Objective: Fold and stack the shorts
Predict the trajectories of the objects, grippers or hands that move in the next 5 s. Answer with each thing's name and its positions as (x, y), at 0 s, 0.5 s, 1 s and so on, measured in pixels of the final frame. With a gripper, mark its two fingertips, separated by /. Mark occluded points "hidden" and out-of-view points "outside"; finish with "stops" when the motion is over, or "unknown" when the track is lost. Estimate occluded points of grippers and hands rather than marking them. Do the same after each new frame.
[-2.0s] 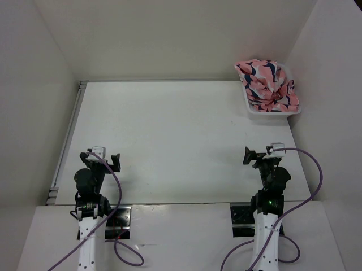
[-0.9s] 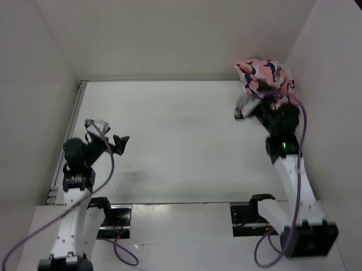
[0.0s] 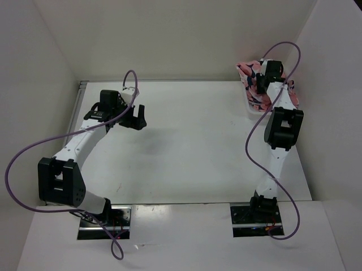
pink shark-print shorts: (268, 86) (266, 86) (266, 86) (266, 89) (270, 74) (223, 33) (182, 137) (180, 146) (180, 147) (177, 144) (168, 135)
robot's left gripper: (131, 119)/(146, 124) (128, 125)/(144, 130) (128, 124)/(144, 129) (128, 126)/(144, 130) (127, 115)/(143, 120) (114, 98)/(134, 104) (99, 94)/(120, 98) (134, 131)/(149, 140) (135, 156)/(149, 164) (147, 158)/(147, 158) (108, 112)/(126, 114)
robot's right gripper: (259, 91)/(265, 91) (262, 90)/(262, 90) (257, 91)/(275, 92) (260, 101)/(264, 101) (276, 68)/(276, 68) outside (199, 65)/(217, 66) (216, 99)/(232, 95) (211, 118)/(225, 113) (212, 123)/(219, 121) (209, 133)/(222, 130)

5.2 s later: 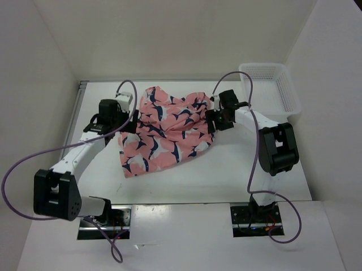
pink shark-print shorts: (164, 132) (164, 132) (165, 121) (167, 94) (170, 99) (175, 129) (179, 159) (178, 160) (178, 160) (177, 160) (175, 160)
robot's left gripper: (119, 120)/(136, 125) (122, 166)/(138, 173) (134, 170)/(134, 170) (110, 58)/(110, 58) (110, 122)/(110, 122) (118, 159)/(118, 159) (113, 173)/(128, 180) (126, 128)/(142, 133) (140, 127)/(152, 131) (134, 137)/(134, 137) (140, 97)/(154, 101)
robot's right gripper: (209, 132)/(220, 130) (208, 132)/(219, 130) (214, 132)/(214, 132) (219, 40)/(219, 40) (221, 124)/(221, 124) (227, 156)/(227, 156) (231, 176)/(236, 159) (218, 135)/(229, 122) (230, 128)/(243, 121) (234, 132)/(234, 132) (221, 118)/(229, 112)

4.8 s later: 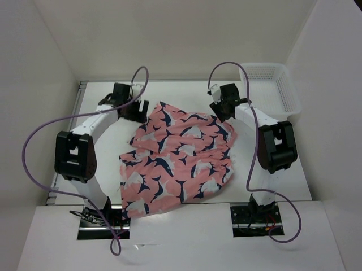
pink shark-print shorts: (175, 160) (175, 160) (175, 160) (175, 154) (178, 113) (177, 127) (179, 137) (184, 138) (186, 138) (186, 138) (183, 143)
robot's left gripper: (132, 117)/(146, 121) (154, 105)/(166, 109) (161, 109)/(163, 110) (157, 86)/(157, 86) (143, 83)/(143, 83) (140, 128)/(140, 128) (138, 153)/(138, 153) (137, 160)/(139, 161) (133, 158)/(142, 163) (147, 142)/(157, 147) (148, 167)/(156, 173)
robot's right gripper: (221, 118)/(228, 113) (222, 125)/(230, 118) (228, 133)/(237, 126) (230, 121)/(230, 121) (226, 99)/(226, 99) (230, 122)/(230, 122) (232, 139)/(232, 139) (236, 139)/(236, 139) (228, 130)/(234, 114) (202, 131)/(203, 128) (215, 158)/(215, 158)

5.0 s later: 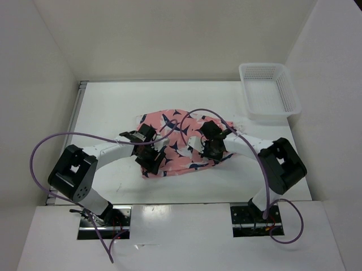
pink shark-print shorts: (183, 143) (185, 143) (185, 143) (189, 143) (185, 143) (199, 134) (193, 127) (177, 130) (170, 133) (183, 128) (193, 117)
robot's left gripper: (148, 167)/(157, 173) (146, 159)/(155, 165) (173, 129)/(182, 136) (184, 143)/(192, 151) (184, 138)/(192, 146) (159, 139)/(169, 147) (157, 150)/(166, 157) (158, 150)/(167, 157) (132, 133)/(143, 137) (131, 141)/(141, 143) (157, 131)/(165, 135)
robot's right gripper: (214, 158)/(214, 158) (203, 123)/(206, 119) (228, 138)/(241, 133) (234, 141)/(238, 140) (231, 138)/(231, 138) (238, 117)/(238, 116) (225, 105)/(225, 105) (191, 111)/(191, 111) (186, 110)/(187, 110) (220, 111)/(220, 111) (217, 99)/(218, 100)

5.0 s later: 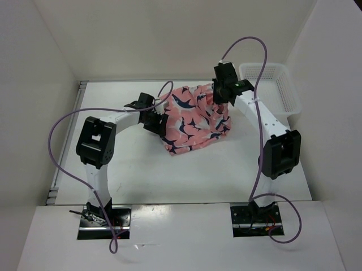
pink shark-print shorts: (193, 117) (183, 119) (178, 123) (174, 124) (172, 122) (172, 122) (174, 123) (176, 127) stops
robot's left gripper: (157, 131)/(165, 135) (160, 128)/(165, 131) (154, 127)/(161, 129) (130, 122)/(140, 122) (141, 107)/(152, 109) (148, 118)/(156, 120) (150, 119)/(154, 120) (151, 116)/(155, 117) (145, 107)/(157, 110) (150, 126)/(161, 129) (155, 135)/(159, 136)
robot's right gripper: (217, 99)/(218, 99) (185, 100)/(186, 100) (173, 117)/(174, 117) (143, 129)/(154, 124) (172, 137)/(180, 126) (180, 140)/(186, 129) (185, 140)/(186, 136) (185, 147)/(185, 147) (168, 152)/(171, 139) (191, 104)/(202, 99) (186, 95)/(196, 94)

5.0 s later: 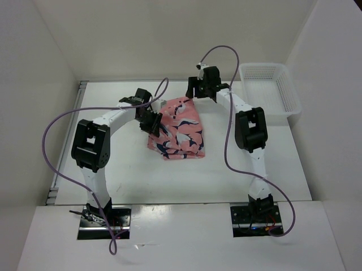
robot's left gripper: (155, 135)/(159, 136) (156, 140)/(158, 141) (151, 152)/(154, 153) (150, 126)/(161, 130) (147, 122)/(157, 125) (154, 119)/(154, 119) (147, 107)/(150, 108) (142, 111)/(151, 113) (113, 122)/(126, 123) (87, 134)/(104, 133) (85, 135)/(103, 133)
robot's right gripper: (186, 95)/(196, 94) (189, 104)/(189, 104) (186, 94)/(186, 94) (182, 99)/(194, 99) (193, 134)/(203, 130) (199, 149)/(199, 149) (199, 151)/(199, 151) (197, 143)/(207, 136) (230, 112)/(249, 105) (239, 128)/(259, 122) (243, 128)/(264, 124)

